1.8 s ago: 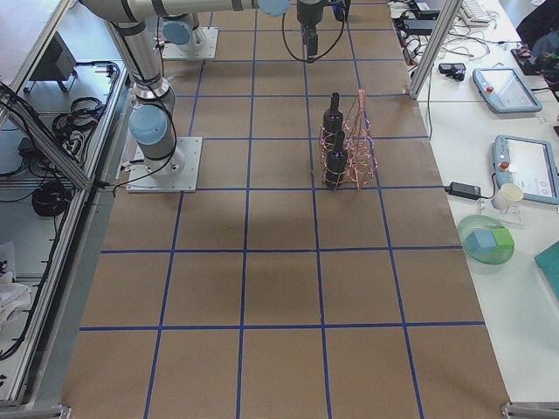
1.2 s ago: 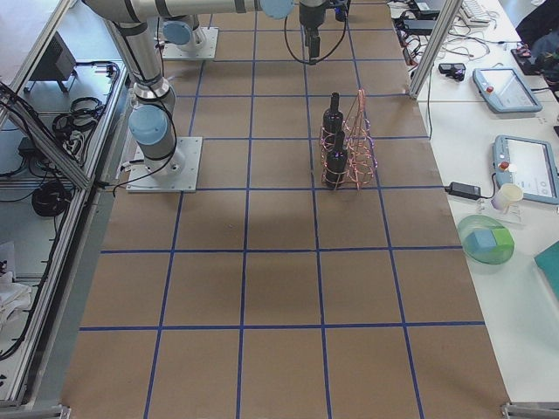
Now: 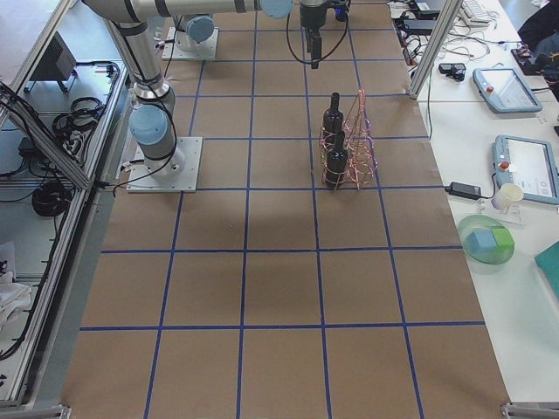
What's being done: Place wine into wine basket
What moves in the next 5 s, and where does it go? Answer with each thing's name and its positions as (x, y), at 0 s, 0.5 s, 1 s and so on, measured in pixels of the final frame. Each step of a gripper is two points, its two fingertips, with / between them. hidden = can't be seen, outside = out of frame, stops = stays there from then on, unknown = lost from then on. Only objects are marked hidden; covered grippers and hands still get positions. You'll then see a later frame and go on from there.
dark wine bottle: hidden hidden hidden hidden hidden hidden hidden hidden hidden (325, 36) (317, 44)
robot's left gripper: outside outside outside outside outside outside outside outside outside (327, 1)/(330, 5) (316, 19)/(319, 22)

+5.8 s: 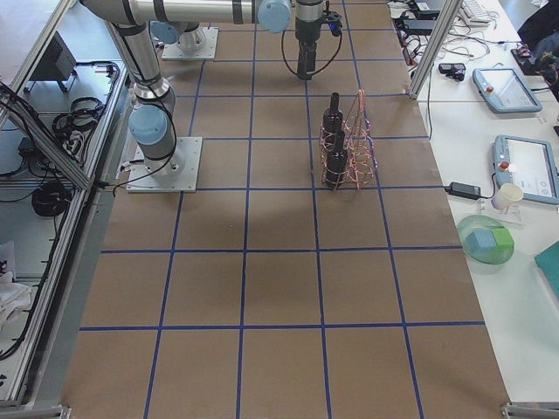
robot's left gripper: (309, 24)/(312, 28) (308, 26)/(312, 31) (307, 26)/(313, 33) (307, 17)/(316, 27) outside outside outside outside outside outside outside
robot's right gripper: (304, 64)/(308, 79) (304, 66)/(308, 81) (304, 68)/(307, 82) (304, 66)/(308, 80) (308, 61)/(312, 76) (309, 42)/(311, 58) (310, 28)/(310, 43) (305, 19)/(306, 34) (307, 19)/(307, 34) (305, 18)/(305, 33) (304, 25)/(304, 38)

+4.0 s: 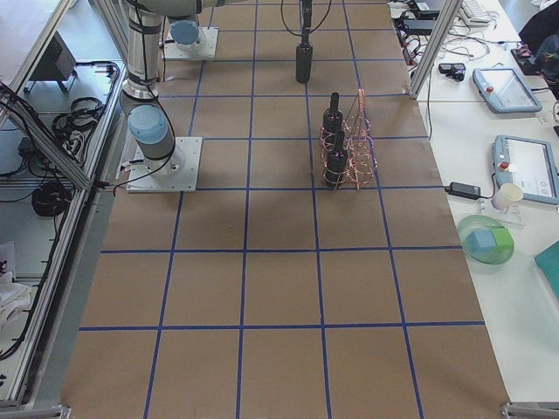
robot's right gripper: (307, 19)/(307, 34) (305, 18)/(305, 33) (304, 25)/(304, 38) (302, 31)/(302, 42) (302, 32)/(302, 42) (304, 32)/(304, 42) (304, 35)/(304, 41) (303, 36)/(303, 41) (304, 35)/(304, 40) (304, 36)/(304, 41) (310, 36)/(311, 41)

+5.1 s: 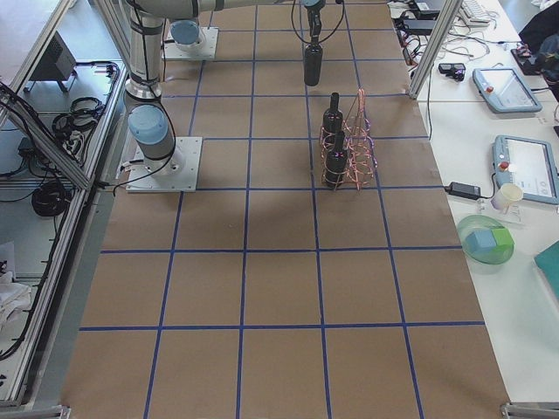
dark wine bottle: (313, 61) (313, 73) (318, 84) (326, 95) (335, 106) (342, 111) (345, 115) (343, 119) (342, 124) (341, 126) (339, 129)
robot's right gripper: (312, 37)/(314, 41) (318, 45)/(321, 50) (309, 56)/(312, 60) (315, 73)/(319, 78) (332, 77)/(337, 83) (344, 83)/(349, 88) (344, 89)/(349, 95) (344, 93)/(349, 99) (344, 95)/(349, 101) (343, 99)/(349, 105) (342, 102)/(347, 108)

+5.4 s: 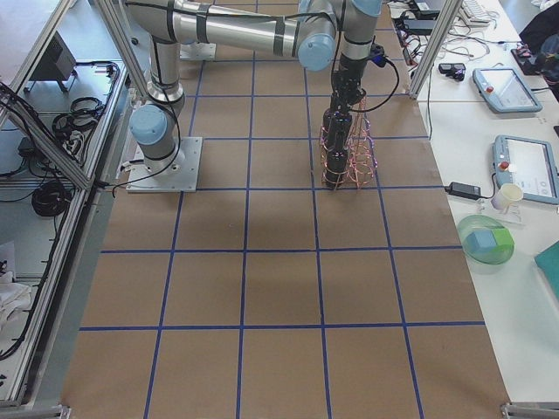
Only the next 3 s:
robot's right gripper: (341, 106)/(346, 112) (340, 108)/(345, 113) (338, 109)/(343, 115) (336, 106)/(343, 114) (328, 84)/(337, 95) (316, 55)/(317, 73) (310, 48)/(309, 65)

